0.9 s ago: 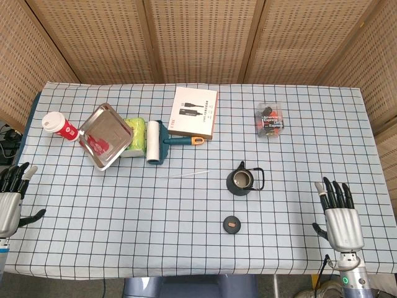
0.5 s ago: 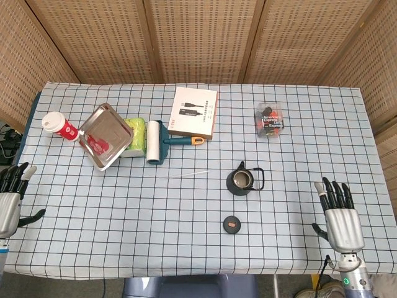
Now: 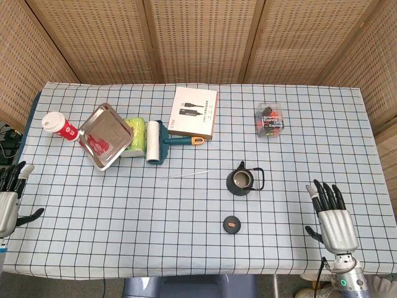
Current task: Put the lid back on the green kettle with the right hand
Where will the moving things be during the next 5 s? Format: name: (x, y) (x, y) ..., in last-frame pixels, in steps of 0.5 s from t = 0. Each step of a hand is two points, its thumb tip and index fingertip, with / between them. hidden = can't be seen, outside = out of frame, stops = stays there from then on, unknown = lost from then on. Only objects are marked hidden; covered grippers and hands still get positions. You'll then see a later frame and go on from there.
dark round kettle lid: (232, 225) (232, 225) (232, 225) (232, 225) (232, 225) (232, 225) (232, 224) (232, 224) (232, 222) (237, 205) (243, 184)
left robot hand: (43, 209)/(33, 166) (44, 209)/(34, 166) (45, 209)/(34, 166) (45, 209)/(36, 166) (46, 209)/(37, 166) (47, 209)/(38, 166) (47, 210)/(39, 166) (48, 211)/(41, 167) (49, 211)/(42, 168) (48, 210)/(39, 167) (45, 208)/(35, 165)
right robot hand: (306, 227)/(308, 186) (284, 228)/(277, 199) (253, 235)/(244, 211) (243, 234)/(231, 210) (235, 237)/(222, 213) (234, 236)/(221, 214) (236, 234)/(224, 214) (238, 232)/(227, 214) (238, 229)/(228, 212) (244, 212)/(234, 194) (249, 193)/(241, 173)

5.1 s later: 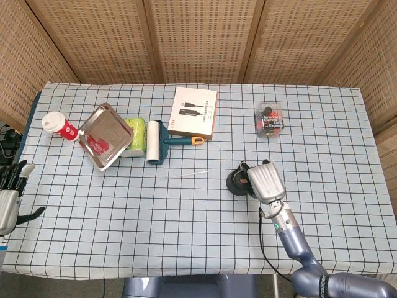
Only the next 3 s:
right robot hand: (250, 190)/(241, 170) (247, 184)/(239, 165) (247, 185)/(241, 166) (249, 186)/(241, 168) (246, 188)/(239, 167) (249, 191)/(241, 165) (287, 208)/(283, 168)

